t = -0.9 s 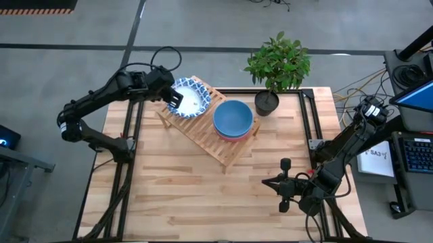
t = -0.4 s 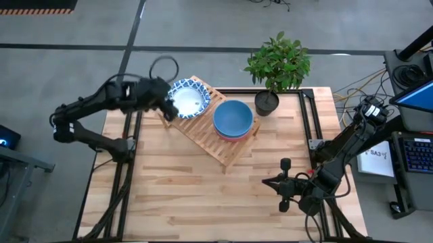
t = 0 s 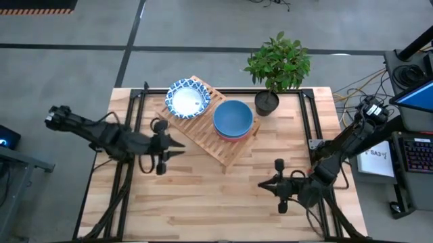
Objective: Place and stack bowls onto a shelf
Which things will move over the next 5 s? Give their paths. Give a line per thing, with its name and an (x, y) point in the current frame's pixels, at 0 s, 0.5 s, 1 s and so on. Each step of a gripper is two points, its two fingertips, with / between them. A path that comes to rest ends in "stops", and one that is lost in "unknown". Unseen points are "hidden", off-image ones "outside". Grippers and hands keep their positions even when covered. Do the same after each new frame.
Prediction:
robot's left gripper: (186, 145)/(186, 150) (176, 142)/(176, 144) (175, 149)/(175, 149) (176, 158)/(176, 158) (177, 147)/(177, 147) stops
robot's right gripper: (259, 184)/(259, 184) (259, 170)/(259, 170) (278, 157)/(278, 157) (282, 151)/(282, 151) (281, 154)/(281, 154) (275, 154)/(275, 154) (272, 155)/(272, 155) (272, 155)/(272, 155) (276, 157)/(276, 157) (280, 169)/(280, 169) (280, 169)/(280, 169)

